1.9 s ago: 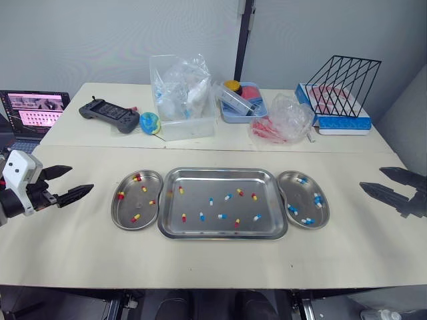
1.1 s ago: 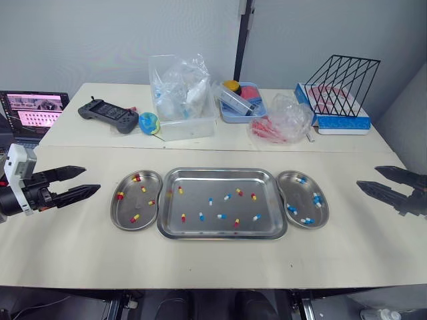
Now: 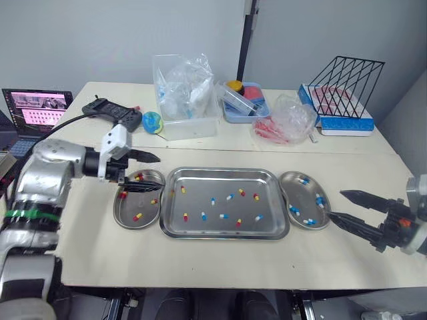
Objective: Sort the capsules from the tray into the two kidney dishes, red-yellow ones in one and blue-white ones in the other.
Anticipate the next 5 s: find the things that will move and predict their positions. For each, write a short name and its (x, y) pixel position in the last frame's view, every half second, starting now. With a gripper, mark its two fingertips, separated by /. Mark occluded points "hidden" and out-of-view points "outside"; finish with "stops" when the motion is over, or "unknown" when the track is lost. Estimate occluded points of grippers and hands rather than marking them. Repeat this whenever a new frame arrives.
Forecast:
red-yellow capsule: (185, 217) (185, 217) (185, 217) (185, 217) (186, 217) (189, 211) (161, 172) (145, 197) (141, 202) (133, 199) (134, 198)
left gripper: (161, 161)/(164, 186) (193, 179)/(185, 205) (193, 202)/(186, 216) (193, 205)/(185, 219) (193, 210)/(185, 221) (191, 211)/(189, 213) (163, 171)/(161, 175) (145, 196)/(143, 200) (143, 195)/(141, 203) (111, 165)/(120, 187) (86, 176)/(100, 193)
right gripper: (340, 192)/(326, 213) (348, 204)/(330, 221) (352, 202)/(332, 219) (352, 203)/(332, 220) (353, 203)/(332, 221) (352, 201)/(330, 218) (344, 196)/(326, 215) (340, 190)/(324, 210) (339, 188)/(324, 207) (354, 187)/(338, 205) (370, 186)/(350, 199)

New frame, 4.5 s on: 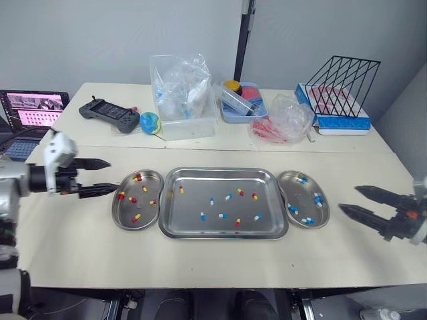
left gripper: (111, 165)/(120, 187) (86, 176)/(100, 193) (75, 177)/(92, 192) (110, 163)/(124, 181) (159, 157)/(173, 177) (181, 169)/(187, 193) (187, 177)/(189, 197) (185, 185)/(186, 204) (184, 187)/(185, 198) (186, 191)/(184, 193) (190, 183)/(189, 194)
right gripper: (354, 187)/(338, 205) (370, 186)/(350, 199) (374, 185)/(354, 197) (368, 184)/(348, 197) (364, 182)/(344, 198) (364, 181)/(344, 196) (368, 190)/(346, 205) (362, 192)/(342, 207) stops

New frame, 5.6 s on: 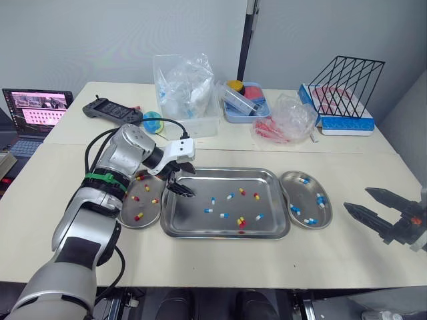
left gripper: (195, 173)/(195, 195) (194, 174)/(193, 196) (192, 174)/(191, 197) (173, 172)/(175, 196) (144, 169)/(151, 193) (115, 167)/(126, 191) (91, 171)/(106, 194) (94, 180)/(108, 202) (106, 188)/(118, 213) (105, 187)/(118, 213) (101, 184)/(115, 210)
right gripper: (365, 189)/(344, 203) (365, 188)/(344, 203) (364, 187)/(344, 202) (361, 186)/(342, 201) (356, 184)/(338, 199) (351, 183)/(334, 198) (343, 179)/(328, 196) (314, 172)/(302, 195) (230, 184)/(225, 213) (209, 193)/(206, 217) (203, 203)/(201, 217)

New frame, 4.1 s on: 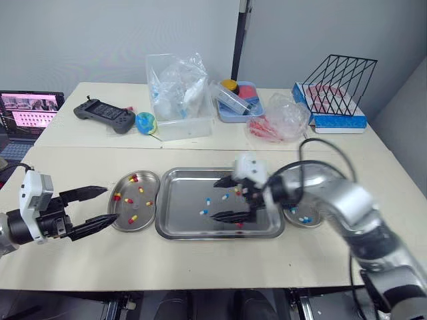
blue-white capsule: (204, 212) (203, 212) (202, 213) (202, 212) (214, 196) (282, 168) (305, 192) (312, 201) stops
left gripper: (108, 189)/(120, 215) (104, 186)/(117, 212) (100, 183)/(114, 210) (101, 181)/(114, 209) (104, 183)/(116, 210) (119, 183)/(129, 210) (123, 180)/(134, 206) (115, 173)/(128, 197) (82, 175)/(102, 192) (68, 176)/(90, 190) (72, 169)/(94, 183)
right gripper: (213, 186)/(210, 217) (208, 195)/(205, 217) (202, 205)/(200, 217) (202, 208)/(200, 215) (214, 194)/(214, 199) (282, 165)/(280, 170) (306, 183)/(301, 191) (328, 171)/(313, 185) (369, 173)/(346, 182) (387, 175)/(361, 180) (385, 169)/(359, 175)

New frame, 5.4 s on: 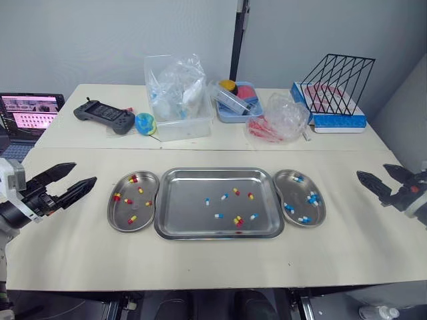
blue-white capsule: (207, 201) (207, 201) (207, 201) (207, 201) hidden (222, 167) (254, 172) (292, 194) (298, 179) stops
blue-white capsule: (224, 197) (224, 197) (225, 196) hidden hidden (240, 198) stops
left gripper: (76, 163)/(97, 177) (106, 173)/(119, 195) (102, 177)/(117, 200) (99, 172)/(115, 195) (99, 168)/(114, 191) (98, 168)/(114, 191) (101, 168)/(116, 189) (106, 167)/(120, 188) (96, 168)/(111, 187) (65, 175)/(87, 190) (64, 174)/(86, 189)
right gripper: (383, 165)/(357, 171) (276, 159)/(266, 182) (220, 177)/(207, 197) (212, 189)/(204, 202) (206, 198)/(204, 202) (216, 174)/(216, 178) (257, 166)/(254, 172) (304, 179)/(294, 189) (350, 166)/(328, 178) (390, 181)/(363, 188) (391, 179)/(364, 185)

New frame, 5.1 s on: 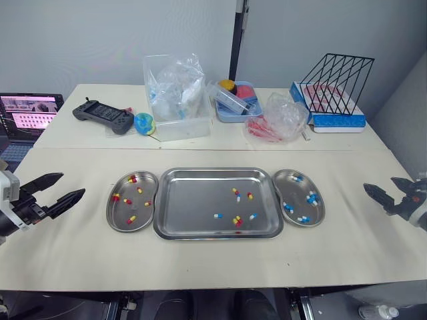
blue-white capsule: (218, 216) (218, 216) (220, 217) (219, 216) (219, 212) (256, 181) hidden (310, 196) (310, 196) stops
left gripper: (63, 173)/(85, 189) (90, 164)/(107, 184) (85, 186)/(101, 207) (76, 191)/(94, 211) (75, 187)/(95, 207) (78, 185)/(97, 205) (80, 182)/(99, 201) (73, 180)/(92, 198) (87, 179)/(104, 198) (120, 178)/(131, 201) (152, 176)/(158, 204)
right gripper: (391, 178)/(364, 184) (365, 179)/(344, 191) (249, 181)/(246, 208) (218, 203)/(213, 223) (218, 210)/(218, 215) (256, 179)/(256, 184) (296, 177)/(289, 187) (350, 164)/(331, 177) (378, 163)/(354, 175) (374, 176)/(350, 187) (369, 188)/(347, 199)

